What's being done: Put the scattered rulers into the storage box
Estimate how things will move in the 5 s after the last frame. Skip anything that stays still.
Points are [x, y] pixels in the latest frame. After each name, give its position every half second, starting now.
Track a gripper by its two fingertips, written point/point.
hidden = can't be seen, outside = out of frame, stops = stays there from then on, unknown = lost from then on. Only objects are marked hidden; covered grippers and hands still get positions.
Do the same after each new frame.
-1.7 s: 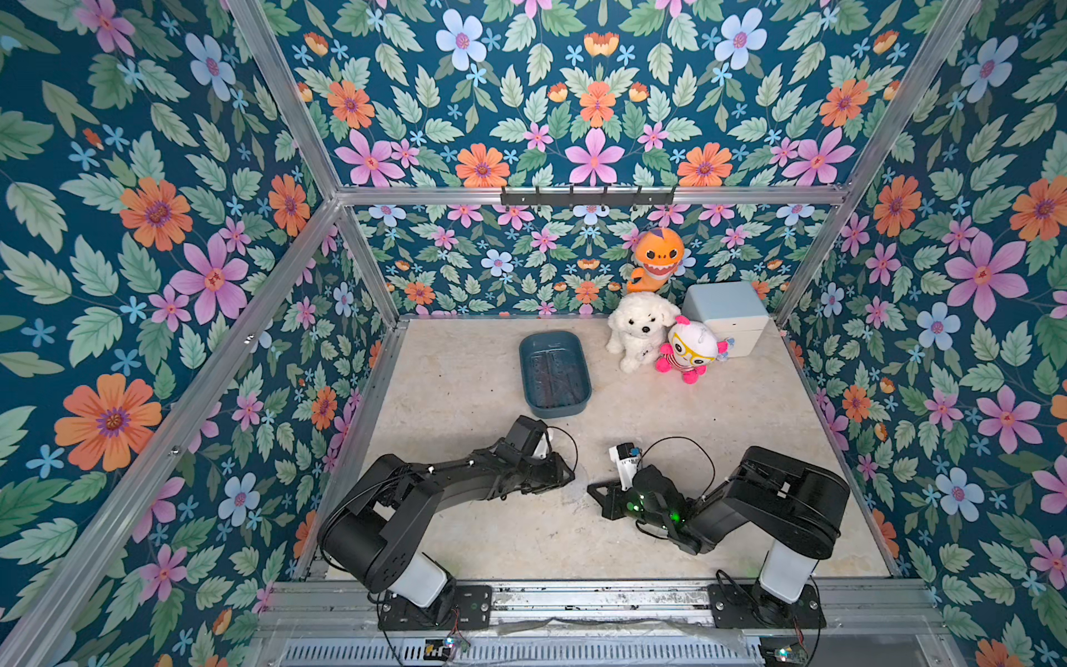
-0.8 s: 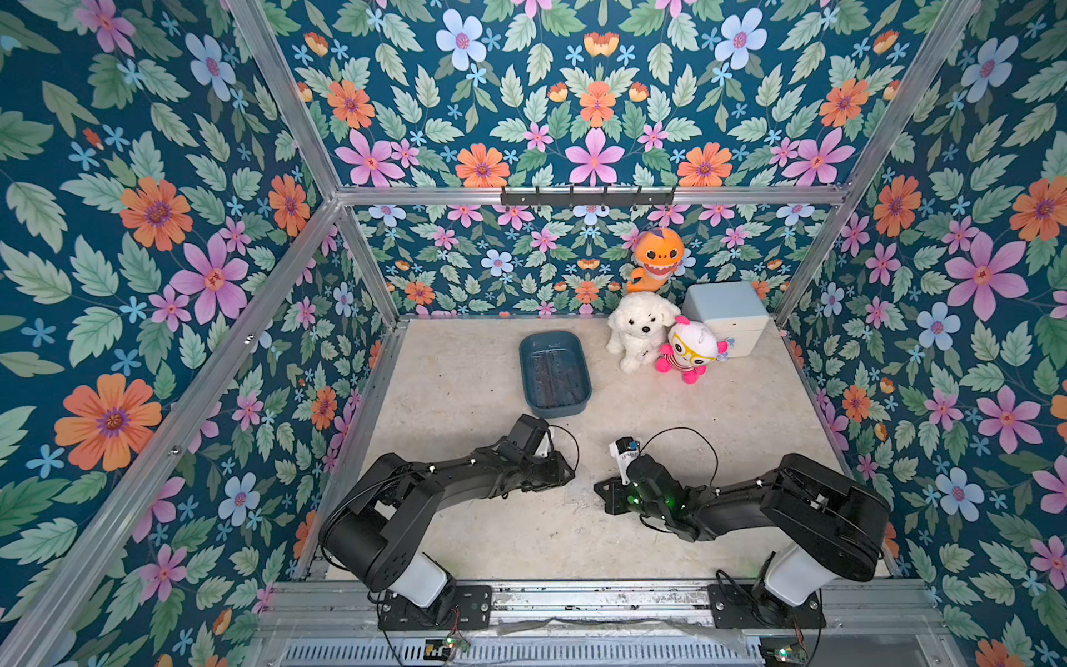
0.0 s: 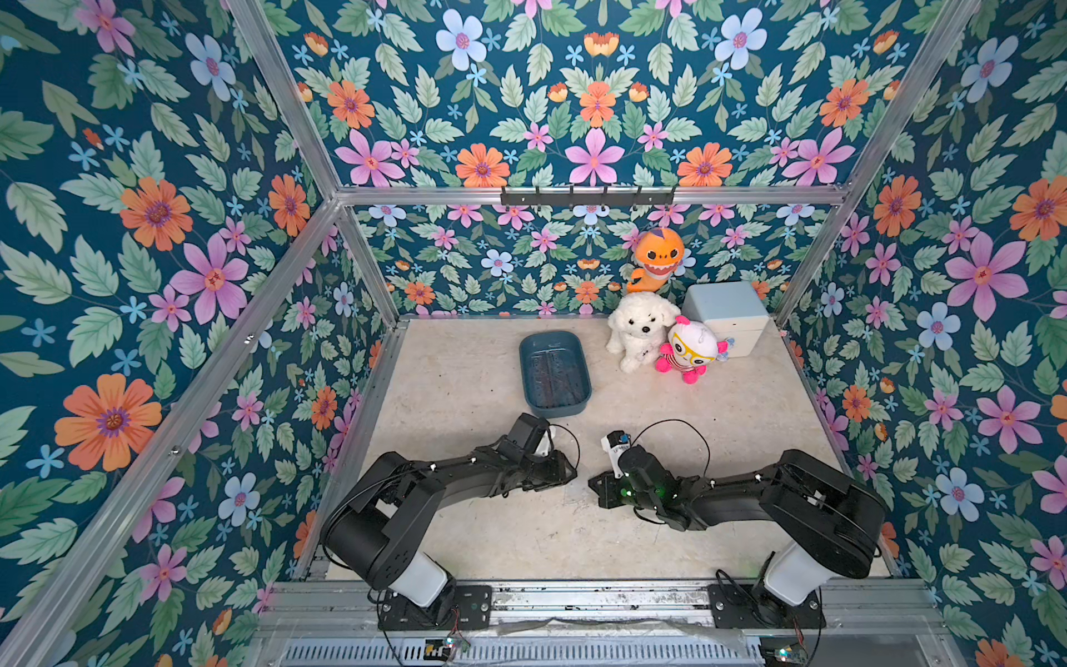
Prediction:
clear protractor ruler: [580, 489] [578, 486] [579, 484] [597, 439] [593, 437] [586, 441] [568, 389] [558, 367] stops
left gripper: [577, 477]/[575, 472] [577, 476]/[575, 471] [577, 474]/[575, 469] [590, 447]/[590, 442] [594, 448]/[594, 443] [599, 442]/[599, 437] [550, 412]/[548, 401] [521, 403]/[516, 389] stops
right gripper: [587, 482]/[600, 505] [583, 481]/[597, 505] [584, 480]/[597, 505] [603, 439]/[605, 444] [597, 431]/[599, 435] [593, 420]/[595, 424] [573, 366]/[575, 371] [558, 347]/[560, 351] [553, 351]/[556, 356] [546, 352]/[554, 361] [542, 340]/[554, 350]

